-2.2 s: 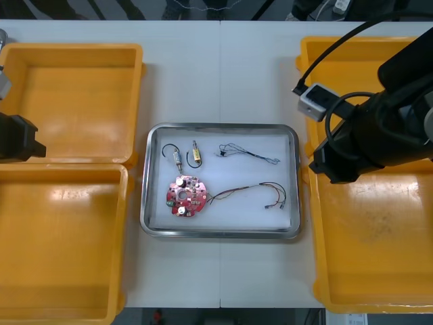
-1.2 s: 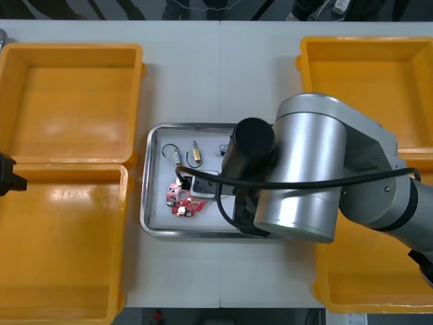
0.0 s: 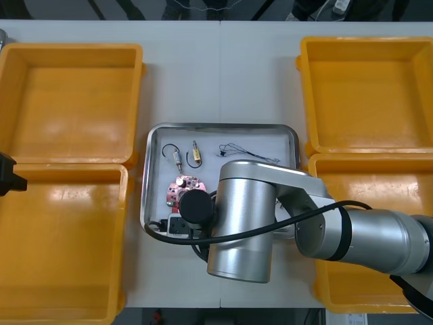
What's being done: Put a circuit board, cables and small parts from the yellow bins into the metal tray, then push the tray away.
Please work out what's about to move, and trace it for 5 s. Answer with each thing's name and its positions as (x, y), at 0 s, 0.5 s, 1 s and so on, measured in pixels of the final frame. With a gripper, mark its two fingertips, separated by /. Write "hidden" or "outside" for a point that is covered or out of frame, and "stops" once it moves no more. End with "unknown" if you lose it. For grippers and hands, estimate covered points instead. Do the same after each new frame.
metal tray with electronic parts: (221, 180) (221, 180) (221, 179) (221, 179) (221, 173) (221, 152) (226, 132) (225, 120) (228, 105) (228, 93) (224, 86)
robot's right gripper: (223, 243)/(224, 220) (222, 244)/(223, 222) (223, 243)/(223, 224) (223, 236)/(223, 230) (223, 231)/(223, 224) (224, 207)/(224, 201) (229, 185)/(229, 180) (227, 170)/(227, 165) (230, 150)/(230, 145) (230, 136)/(230, 131) (223, 130)/(223, 126)

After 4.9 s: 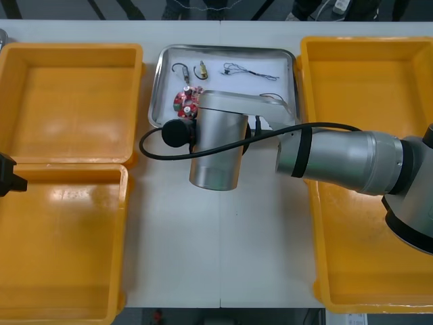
metal tray with electronic parts: (225, 88) (221, 79) (222, 70) (225, 62) stops
robot's right gripper: (224, 132)/(225, 127) (222, 122)/(222, 118) (223, 112)/(223, 107) (225, 103)/(226, 99) (225, 106)/(226, 93) (220, 108)/(223, 87) (229, 121)/(239, 99) (268, 114)/(286, 97) (304, 119)/(327, 109) (346, 138)/(370, 133) (379, 160)/(404, 157)

